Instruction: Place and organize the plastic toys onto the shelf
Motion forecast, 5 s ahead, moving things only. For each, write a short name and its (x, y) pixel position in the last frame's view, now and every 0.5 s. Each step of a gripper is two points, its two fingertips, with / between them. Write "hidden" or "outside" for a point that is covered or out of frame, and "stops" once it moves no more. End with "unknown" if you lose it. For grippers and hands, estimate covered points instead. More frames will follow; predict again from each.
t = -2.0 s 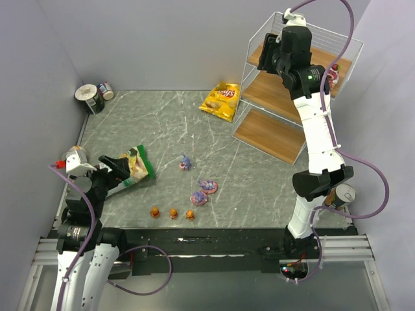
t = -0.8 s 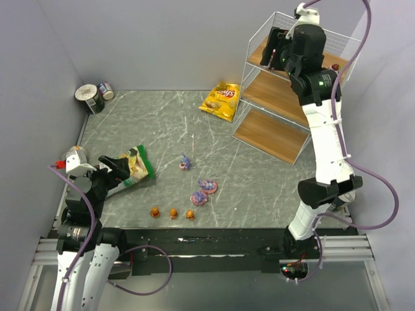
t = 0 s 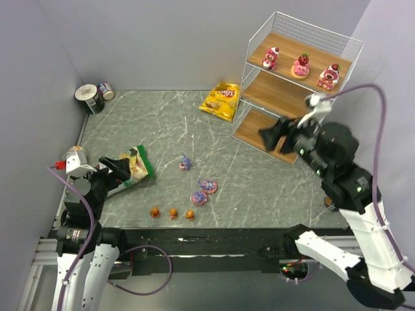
round purple toy on pink base: (199, 198) (199, 198) (199, 198) (199, 198) (199, 198) (199, 198) (198, 198) (207, 177) (230, 147) (244, 135) (244, 135)
robot's right gripper: (257, 128)/(277, 126) (231, 170)/(249, 163) (209, 190)/(223, 180) (196, 202)/(209, 193) (197, 199)/(206, 193) (200, 198)/(205, 195) (203, 195)/(205, 194) (208, 175)/(210, 174) (235, 148)/(238, 147) (249, 135)/(251, 133) (249, 134)/(250, 132)

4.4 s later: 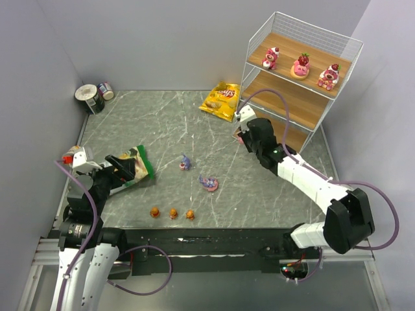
robot's right gripper: (249, 138)/(251, 137) (248, 134)/(250, 133) (248, 134)/(250, 132) (250, 129)/(252, 127) (249, 128)/(251, 126) (250, 127)/(251, 125) (249, 127)/(252, 124) (249, 127)/(253, 124) (247, 125)/(255, 118) (233, 133)/(243, 124) (200, 158)/(210, 147)

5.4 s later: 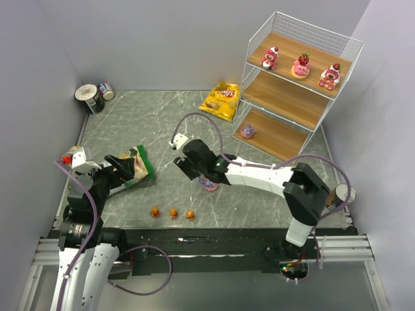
robot's right gripper: (186, 169)/(193, 162) (181, 157)/(188, 152) (187, 157)/(188, 156) (206, 145)/(206, 145) (248, 136)/(249, 136) (261, 133)/(262, 133) (266, 132)/(266, 132) (266, 134)/(266, 134) (268, 135)/(268, 135) (268, 135)/(269, 134) (269, 137)/(274, 133)

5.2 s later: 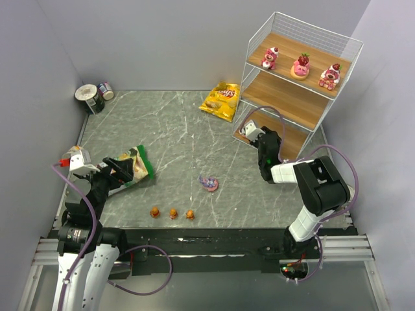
robot's left gripper: (110, 165)/(130, 158) (110, 165)/(130, 158) (110, 165)/(130, 158) (110, 165)/(130, 158) (157, 153)/(170, 152) (196, 142)/(209, 141) (180, 140)/(197, 140) (163, 142)/(182, 142) (146, 160)/(165, 163) (144, 167)/(164, 167) (143, 166)/(163, 166)
robot's right gripper: (269, 137)/(276, 131) (268, 138)/(284, 130) (268, 140)/(286, 131) (267, 140)/(290, 138) (262, 147)/(279, 152) (260, 163)/(260, 163) (260, 163)/(260, 163) (261, 154)/(261, 154) (263, 144)/(263, 144) (264, 141)/(264, 141) (265, 144)/(265, 144)

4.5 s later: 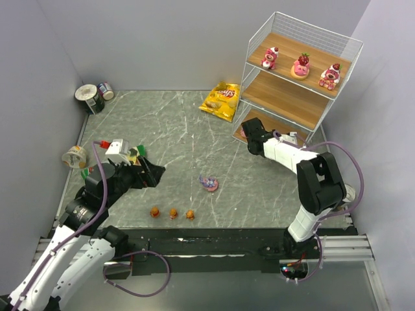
robot's left gripper: (144, 166)/(164, 166) (143, 167)/(163, 166) (156, 165)/(172, 163) (212, 143)/(222, 139) (256, 137)/(260, 135) (265, 143)/(265, 142) (266, 146)/(266, 146) (261, 144)/(261, 144) (259, 146)/(259, 146) (259, 145)/(259, 145) (258, 143)/(259, 142)
robot's right gripper: (265, 141)/(265, 141) (265, 144)/(265, 144) (265, 145)/(265, 145) (263, 142)/(265, 143) (270, 153)/(273, 154) (277, 161)/(281, 161) (280, 162)/(284, 162) (283, 163)/(287, 163) (285, 163)/(289, 164) stops

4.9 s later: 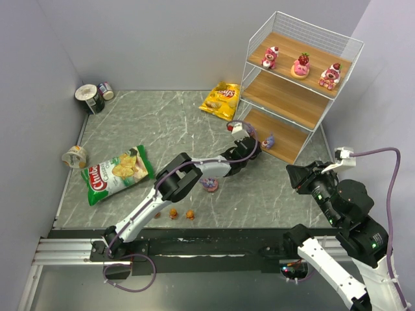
purple toy lying on pink donut: (209, 184) (209, 184) (209, 184) (209, 184) (209, 184) (209, 184) (209, 184) (221, 181) (237, 176) (253, 172) hidden
robot's left gripper: (258, 143)/(259, 142) (259, 140)/(260, 140) (261, 142)/(262, 141) (263, 145)/(263, 145) (252, 149)/(254, 148) (221, 151)/(238, 144) (189, 184)/(208, 176) (201, 180)/(204, 179) (229, 170)/(229, 170) (247, 156)/(258, 163) (248, 165)/(267, 171)
robot's right gripper: (287, 163)/(291, 164) (287, 163)/(291, 164) (286, 163)/(290, 164) (287, 163)/(291, 164) (286, 163)/(291, 164) (275, 168)/(288, 170) (271, 171)/(285, 172) (274, 172)/(288, 173) (276, 172)/(290, 174) (280, 172)/(295, 173) (282, 174)/(297, 175)

